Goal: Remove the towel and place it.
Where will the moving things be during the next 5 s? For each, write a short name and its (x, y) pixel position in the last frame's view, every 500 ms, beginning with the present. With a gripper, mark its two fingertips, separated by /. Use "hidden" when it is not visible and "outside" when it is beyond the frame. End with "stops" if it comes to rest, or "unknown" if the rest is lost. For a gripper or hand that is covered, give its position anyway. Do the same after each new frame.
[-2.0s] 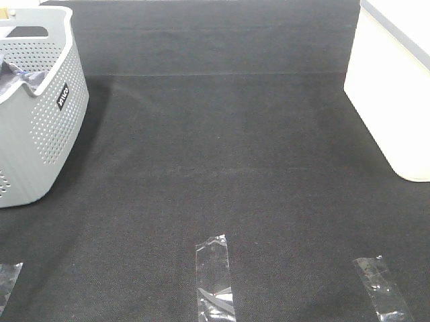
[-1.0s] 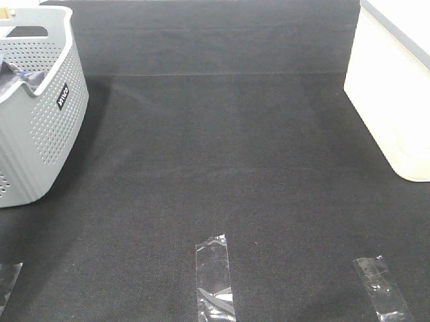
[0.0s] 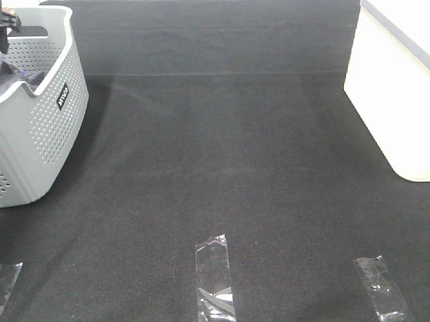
grey-purple towel: (15, 79) (15, 79) (15, 79) (15, 79) (15, 79) (16, 71) (21, 54) (39, 41) (69, 47) (105, 60) (136, 62)
left gripper: (0, 52)/(6, 53) (0, 60)/(11, 60) (0, 69)/(15, 68) (1, 75)/(17, 74) (3, 76)/(7, 76) outside outside outside outside outside outside
right gripper: outside outside outside outside outside outside outside outside outside (426, 227)/(429, 218) (364, 178)/(386, 154)

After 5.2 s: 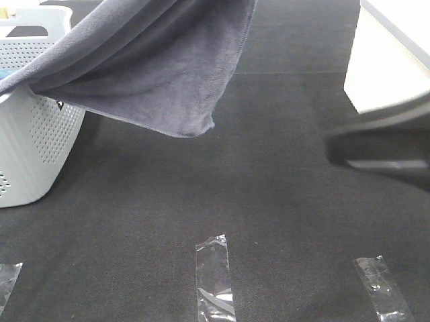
grey-purple towel: (146, 60) (162, 59) (171, 61) (173, 63) (177, 70) (170, 70) (169, 67) (159, 75) (160, 70) (199, 54) (248, 62)
right gripper: (327, 149)/(359, 115) (245, 148)/(273, 115) (229, 147)/(254, 124) (220, 136)/(241, 120) (213, 127)/(227, 118) (215, 124)/(222, 119) (216, 123)/(219, 119) (223, 126)/(225, 121) (277, 93)/(276, 88) (343, 19)/(339, 15) outside

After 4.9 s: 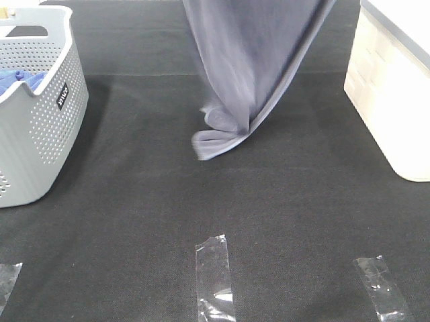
grey-purple towel: (253, 59) (234, 69) (227, 77) (218, 73) (214, 55) (235, 53) (232, 53) (235, 64) (236, 102) (229, 158) (228, 204)
left gripper: outside outside outside outside outside outside (124, 1)/(129, 1) (121, 19)/(127, 18) (104, 88)/(113, 86) (83, 191)/(94, 189) outside
right gripper: outside outside outside outside outside outside outside (328, 43)/(323, 42) (348, 81)/(341, 79) (390, 177)/(382, 172) (421, 267)/(414, 262)

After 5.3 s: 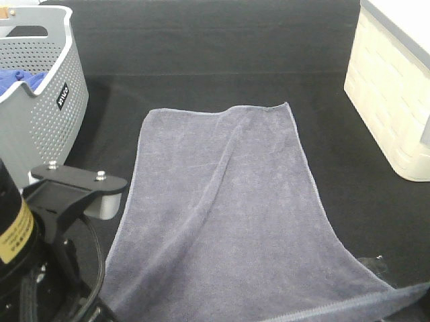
left gripper: outside outside outside (24, 288)/(94, 276) (54, 200)/(115, 196) (88, 110)/(139, 114) (124, 103)/(168, 106) (132, 111)/(172, 114) (132, 120)/(170, 123) stops
right gripper: (429, 310)/(423, 305) outside outside (429, 288)/(411, 282) (386, 181)/(358, 178) (340, 74)/(302, 75) (313, 77)/(281, 81) (302, 95)/(275, 100) (295, 112)/(273, 118) (290, 118)/(277, 121) (291, 117)/(287, 118)

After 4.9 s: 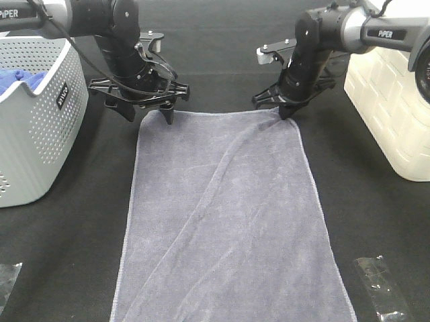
grey-purple towel: (228, 225) (232, 224) (236, 223) (236, 223) (236, 223) (234, 218) (229, 204) (228, 205) (228, 207) (228, 210) (228, 212)
left gripper: (132, 121)/(170, 124) (139, 121)/(176, 123) (146, 120)/(181, 121) (151, 129)/(181, 131) (163, 127)/(169, 128) (162, 99)/(167, 99) (145, 71)/(150, 71) (149, 59)/(153, 59) (154, 52)/(158, 53) (151, 67)/(157, 68) (148, 85)/(160, 86)
right gripper: (287, 118)/(283, 119) (301, 114)/(297, 115) (315, 109)/(311, 111) (315, 109)/(311, 111) (314, 110)/(310, 111) (311, 106)/(307, 107) (300, 71)/(296, 71) (293, 64)/(289, 64) (287, 63)/(283, 64) (285, 75)/(279, 76) (284, 90)/(272, 92)

